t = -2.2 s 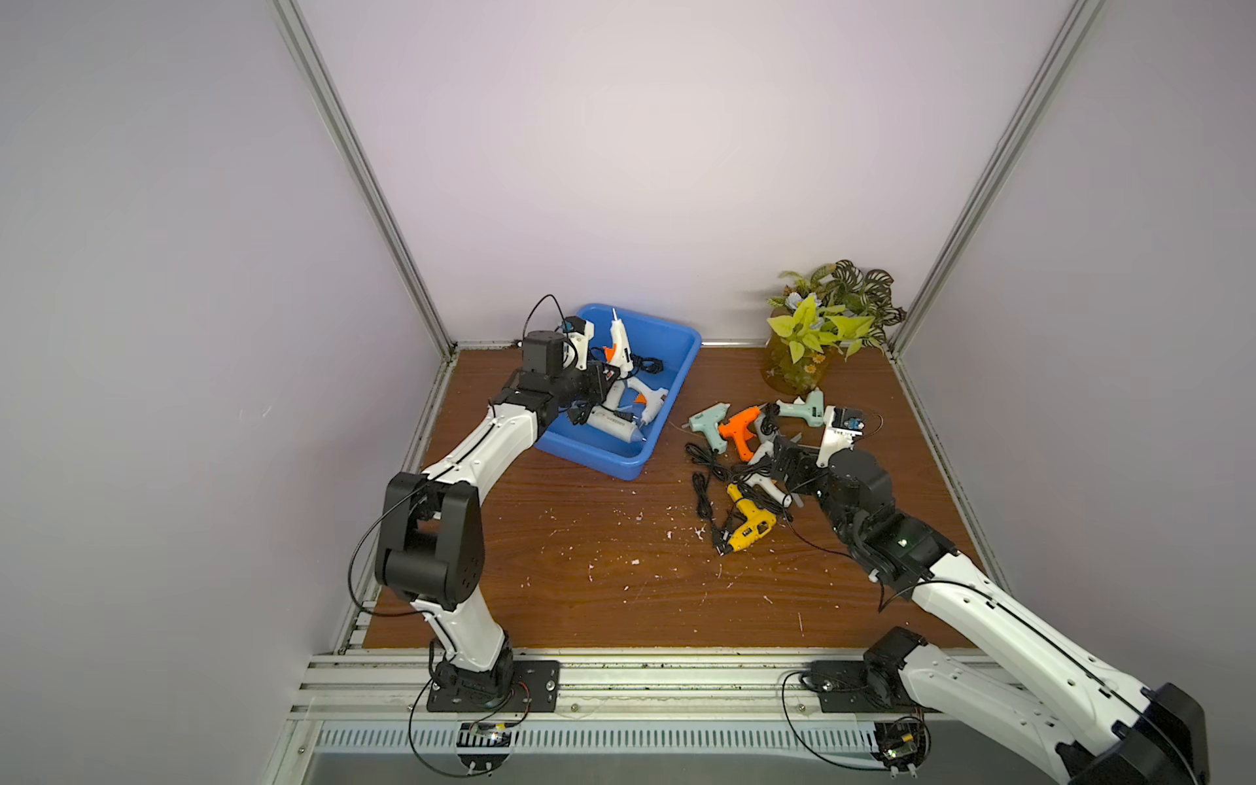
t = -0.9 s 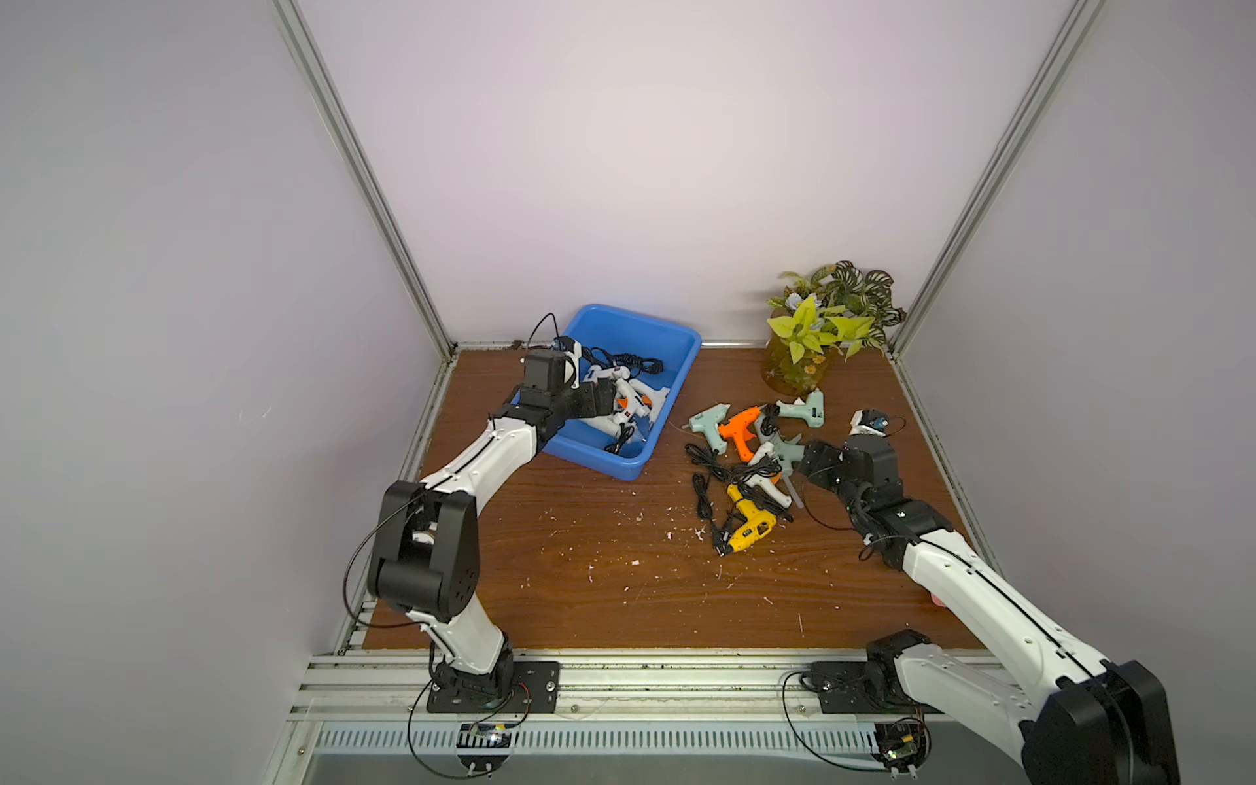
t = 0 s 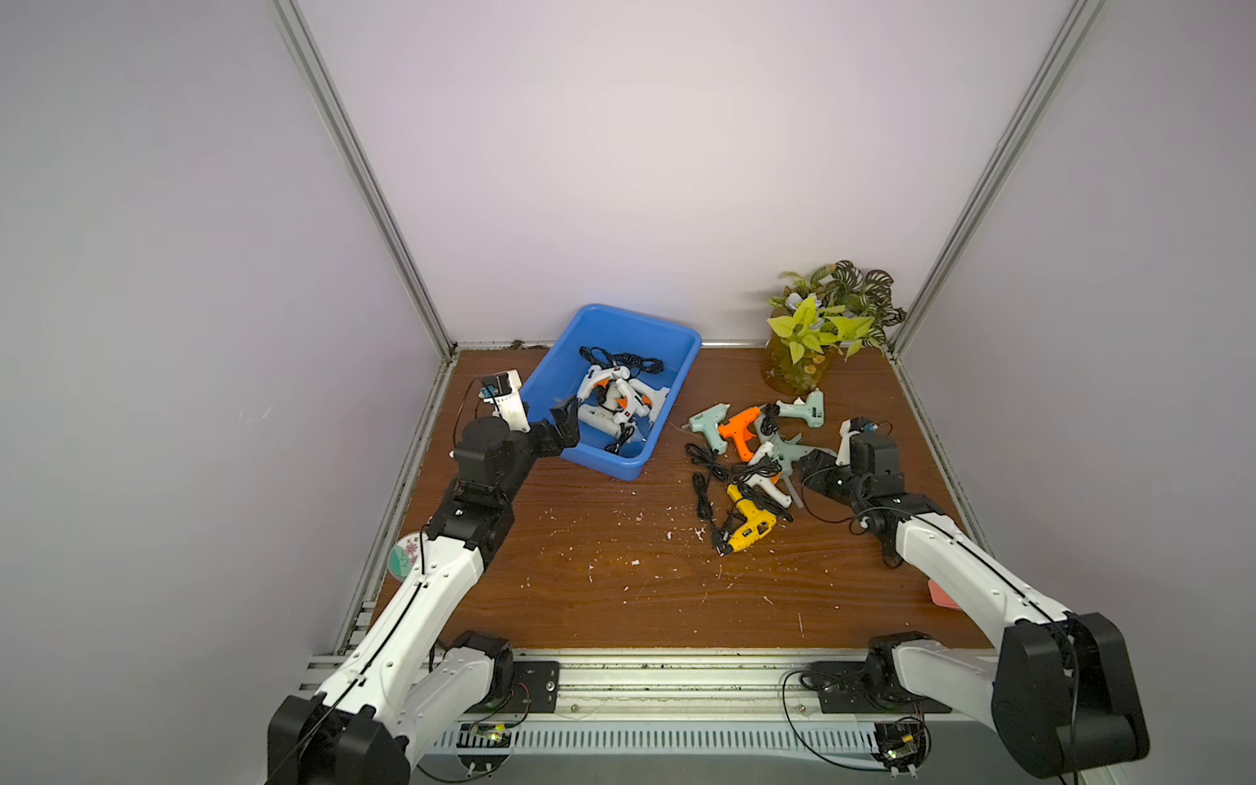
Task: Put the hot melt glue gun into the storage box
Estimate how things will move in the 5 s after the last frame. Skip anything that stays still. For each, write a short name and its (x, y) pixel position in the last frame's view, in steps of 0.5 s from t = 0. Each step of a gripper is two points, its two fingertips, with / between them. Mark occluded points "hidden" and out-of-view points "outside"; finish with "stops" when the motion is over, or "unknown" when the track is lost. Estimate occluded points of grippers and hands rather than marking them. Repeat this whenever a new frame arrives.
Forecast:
yellow glue gun: (748, 520) (748, 520) (748, 520) (748, 520) (752, 520) hidden (743, 522) (734, 527) (740, 491) (726, 463) (716, 483)
small white glue gun: (767, 487) (767, 487) (767, 487) (767, 487) (767, 487) (767, 487) (760, 487) (754, 489) hidden (737, 481) (736, 485)
robot's left gripper: (530, 404)/(575, 397) (643, 444)/(684, 458) (718, 495)/(743, 513) (741, 515)/(764, 535) (742, 519)/(763, 540) (739, 516)/(758, 535) (726, 529)/(737, 541) (715, 538)/(727, 550) (733, 500)/(744, 512) (729, 457)/(742, 467) (725, 486)/(736, 494)

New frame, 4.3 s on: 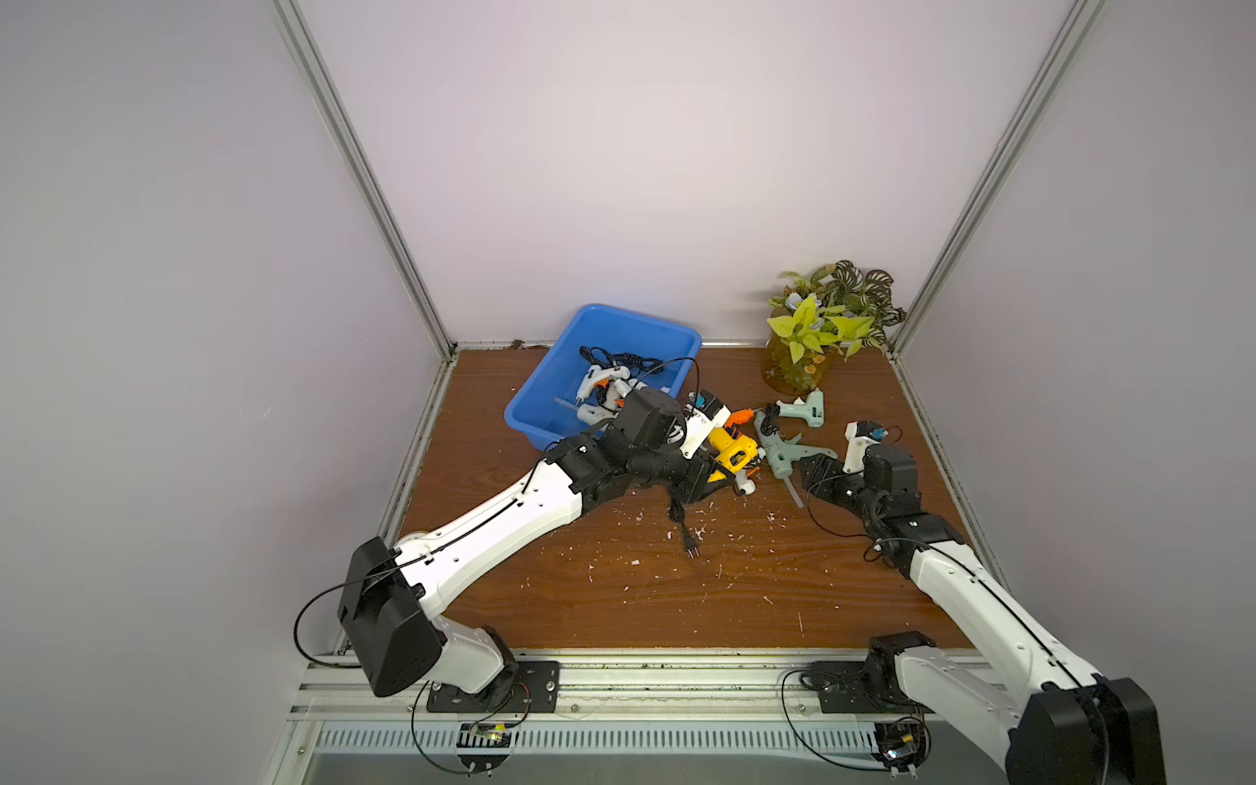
yellow glue gun: (730, 455) (720, 475) (710, 495) (694, 479) (676, 424) (664, 374) (630, 343) (611, 360) (617, 395) hidden hidden
robot's left gripper: (720, 468)/(733, 478) (742, 464)/(752, 473) (703, 506)/(716, 514) (678, 501)/(688, 503) (665, 421)/(667, 421) (666, 415)/(665, 412) (616, 345)/(630, 344) (602, 376)/(618, 375) (612, 411)/(627, 410) (619, 423)/(639, 421) (589, 412)/(633, 407)
robot's right gripper: (801, 460)/(825, 470) (795, 455)/(817, 464) (785, 449)/(805, 454) (784, 450)/(805, 455) (786, 444)/(807, 450) (786, 442)/(808, 448) (786, 442)/(808, 446) (787, 442)/(809, 447) (789, 442)/(811, 447) (788, 443)/(810, 448) (761, 462)/(783, 465)

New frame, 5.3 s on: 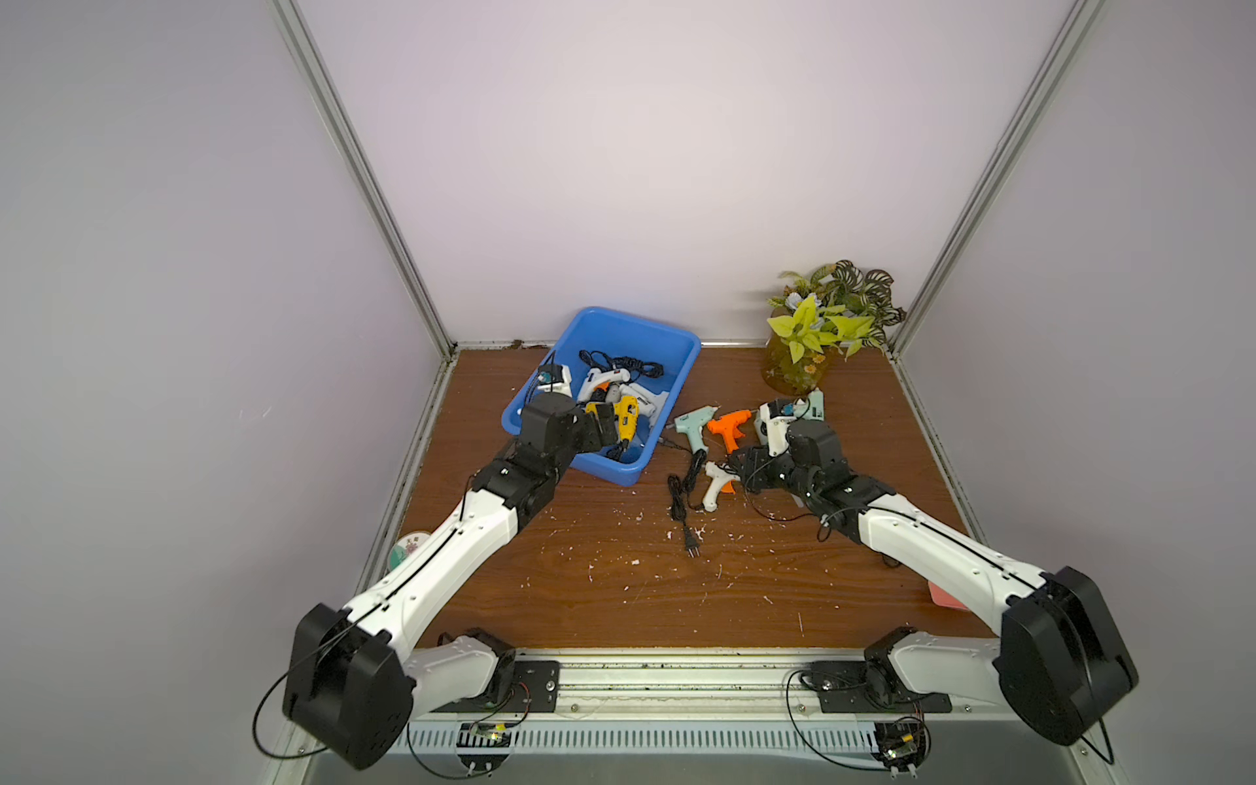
mint green glue gun: (695, 426) (695, 426) (695, 426) (696, 424) (704, 413) (718, 385) (727, 343) (706, 369) (683, 383) (677, 384) (677, 367)
robot's left gripper: (564, 413)/(611, 404) (531, 427)/(578, 414) (527, 430)/(574, 416) (530, 433)/(576, 419) (530, 432)/(576, 419) (554, 415)/(598, 407) (575, 414)/(615, 410) (629, 402)/(651, 405) (663, 391)/(680, 393) (670, 398)/(675, 398) (674, 385)/(679, 386)
robot's right gripper: (734, 454)/(755, 453) (700, 425)/(717, 423) (690, 439)/(707, 436) (694, 438)/(703, 436) (707, 428)/(718, 425) (714, 413)/(725, 411) (724, 365)/(735, 360) (706, 398)/(716, 391) (683, 418)/(692, 409) (675, 418)/(685, 408) (673, 419)/(708, 392)

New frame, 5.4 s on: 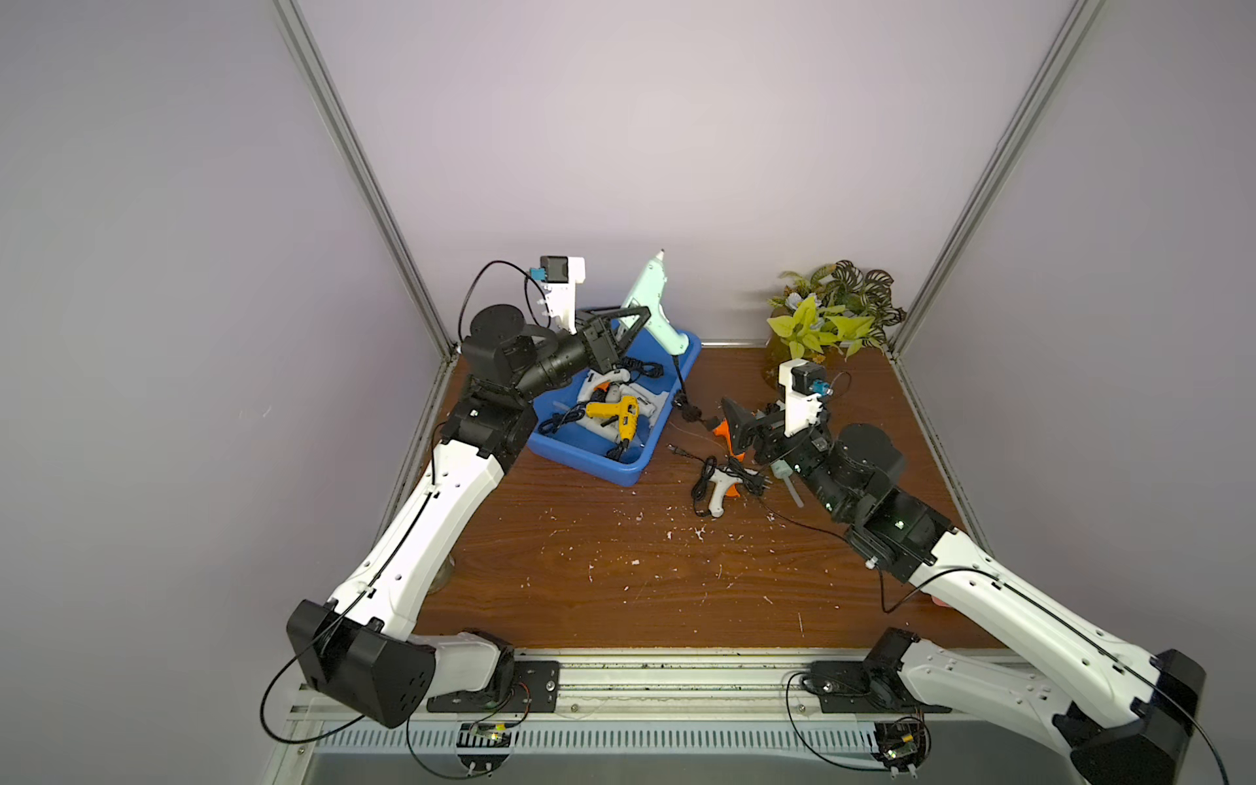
mint green glue gun: (653, 304) (605, 302) (589, 349) (591, 373) (581, 383) stops
robot's left gripper: (640, 311)/(646, 313) (592, 304)/(601, 304) (579, 348)/(589, 348) (587, 377)/(596, 378) (568, 382)/(590, 386) (532, 373)/(572, 375) (530, 397)/(575, 389) (539, 404)/(580, 396) stops
robot's right gripper: (725, 399)/(776, 381) (741, 400)/(793, 390) (740, 406)/(793, 397) (734, 410)/(786, 403) (729, 437)/(775, 434) (753, 452)/(791, 456) (766, 455)/(798, 459) (765, 444)/(790, 443) (766, 453)/(792, 452) (767, 469)/(793, 471) (766, 464)/(787, 465)

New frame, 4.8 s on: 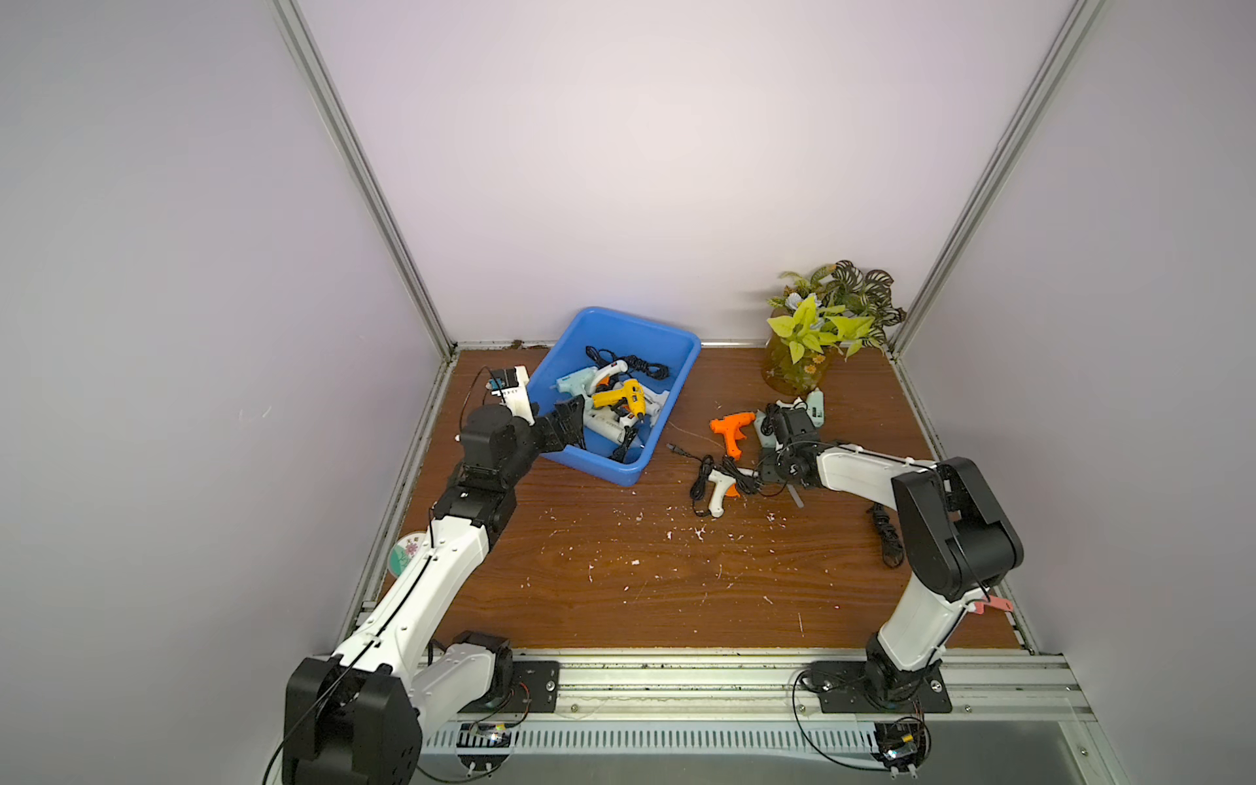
large pale green glue gun: (779, 453) (784, 448) (774, 438) (735, 433) (717, 430) (708, 430) (671, 384) (627, 327) (608, 304) (610, 348) (604, 391)
robot's left gripper: (540, 405)/(581, 397) (541, 408)/(581, 398) (558, 411)/(590, 397) (656, 434)/(681, 428) (703, 433)/(721, 428) (714, 434)/(720, 431) (708, 412)/(714, 409) (629, 301)/(634, 300) (608, 295)/(618, 291) (616, 345)/(626, 339) (605, 390)/(615, 383)
robot's right gripper: (764, 466)/(790, 468) (773, 468)/(794, 470) (773, 460)/(793, 459) (730, 467)/(748, 460) (713, 464)/(731, 457) (702, 463)/(721, 454) (719, 450)/(763, 433) (771, 436)/(822, 426) (757, 442)/(808, 431) (750, 445)/(800, 433) (744, 447)/(794, 435)

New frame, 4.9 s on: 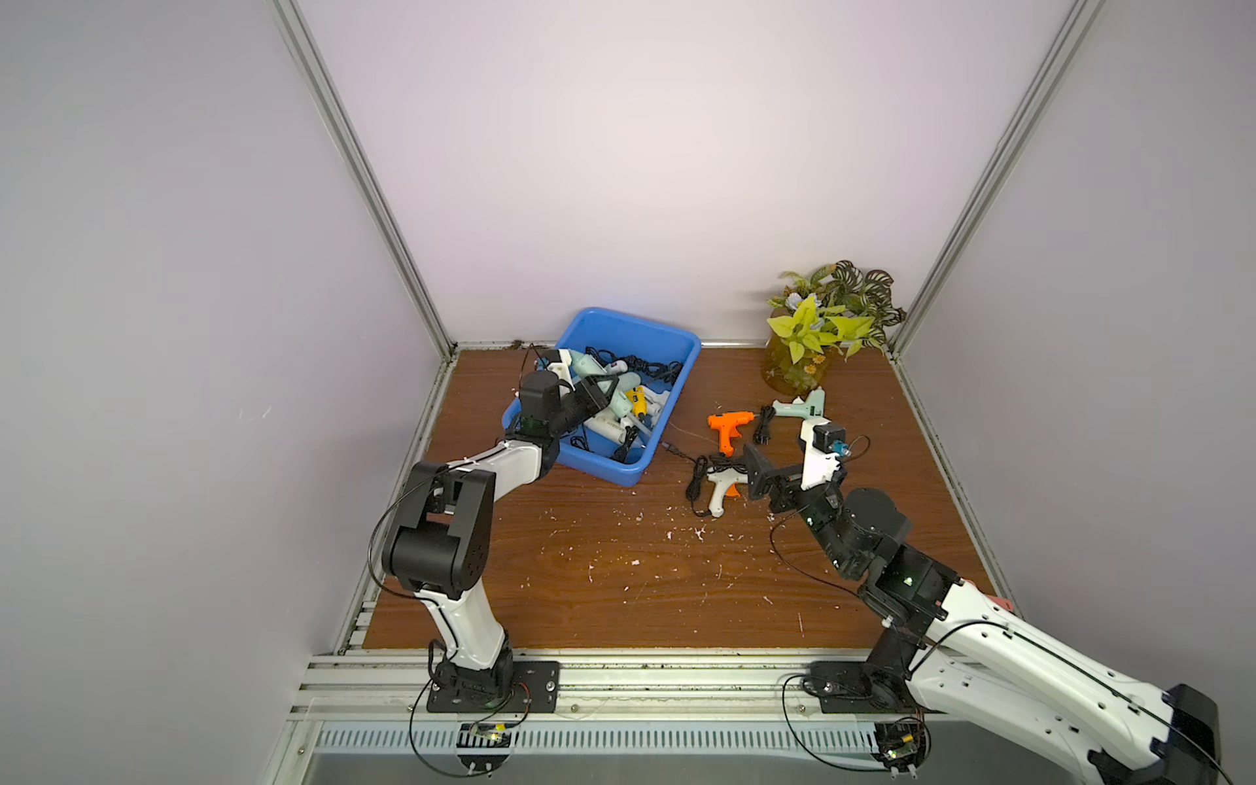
large pale green glue gun: (605, 389) (600, 401) (597, 416) (599, 430) stops
small mint green glue gun: (805, 408) (805, 408) (805, 408) (805, 408) (805, 408) (805, 408) (803, 409) (804, 420) (808, 438) (813, 455) (817, 455)
robot's left gripper: (606, 387)/(616, 379) (591, 394)/(603, 387) (548, 404)/(576, 389) (510, 395)/(551, 374) (505, 403)/(547, 383) (512, 405)/(552, 386) (519, 407)/(558, 389) (522, 405)/(560, 387) (522, 407)/(560, 389) (526, 407)/(564, 390) (556, 411)/(594, 400)
robot's right gripper: (746, 446)/(796, 435) (737, 452)/(787, 444) (750, 448)/(797, 451) (806, 435)/(846, 450) (830, 435)/(856, 452) (817, 407)/(839, 420) (809, 394)/(832, 406) (806, 397)/(828, 406) (815, 427)/(834, 435) (821, 436)/(842, 446) (826, 440)/(840, 447)

